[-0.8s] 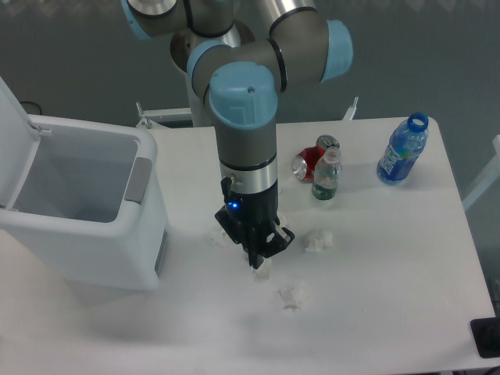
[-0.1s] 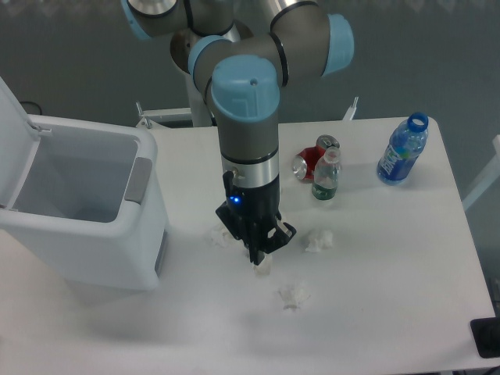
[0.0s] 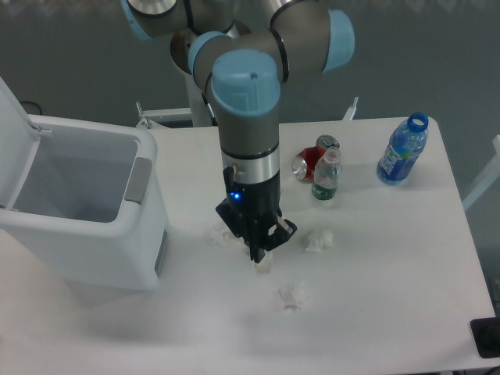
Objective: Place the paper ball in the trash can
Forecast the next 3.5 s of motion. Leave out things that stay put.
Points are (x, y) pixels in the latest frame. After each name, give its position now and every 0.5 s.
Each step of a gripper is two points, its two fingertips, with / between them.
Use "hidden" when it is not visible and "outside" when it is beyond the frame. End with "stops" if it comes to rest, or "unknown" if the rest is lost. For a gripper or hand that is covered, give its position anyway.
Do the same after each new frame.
white crumpled paper ball: (262, 262) (264, 246) (243, 218) (180, 188) (108, 176) (75, 170) hidden hidden
gripper: (258, 259)/(258, 259) (262, 239)/(262, 239) (248, 206)/(247, 206) (183, 179)/(183, 179) (107, 170)/(107, 169) (76, 164)/(69, 161) (92, 167)/(49, 147) (158, 156)/(105, 139)

